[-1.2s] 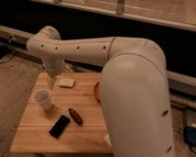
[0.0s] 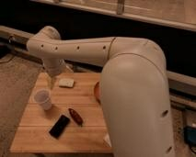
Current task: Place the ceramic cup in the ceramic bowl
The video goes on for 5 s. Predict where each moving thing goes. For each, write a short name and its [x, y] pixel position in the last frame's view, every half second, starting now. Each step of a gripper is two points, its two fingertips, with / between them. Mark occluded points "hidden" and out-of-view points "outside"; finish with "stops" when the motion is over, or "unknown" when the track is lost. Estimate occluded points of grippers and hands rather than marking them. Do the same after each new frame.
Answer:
translucent white cup: [43, 99] [43, 99] [43, 99] [43, 99] [43, 99] [43, 99] [43, 99] [43, 99] [43, 99] [48, 94] [57, 86]
robot's right gripper: [53, 90]/[71, 75] [53, 90]/[71, 75] [53, 90]/[71, 75] [49, 90]/[67, 75] [41, 89]/[57, 74] [41, 93]/[56, 78] [42, 97]/[56, 82] [42, 99]/[55, 85] [45, 99]/[53, 91] [51, 90]/[52, 89] [61, 81]/[62, 80]

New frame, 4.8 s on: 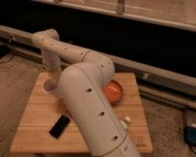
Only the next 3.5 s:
translucent white cup: [52, 88] [63, 83] [70, 81] [85, 81] [99, 79] [103, 80] [100, 86] [101, 89]
robot's right gripper: [56, 84]/[57, 83] [67, 79]/[68, 78] [76, 77]/[77, 77] [88, 78]/[89, 77] [108, 77]/[109, 76] [109, 77]/[111, 76] [99, 86]/[112, 83] [100, 89]/[117, 86]

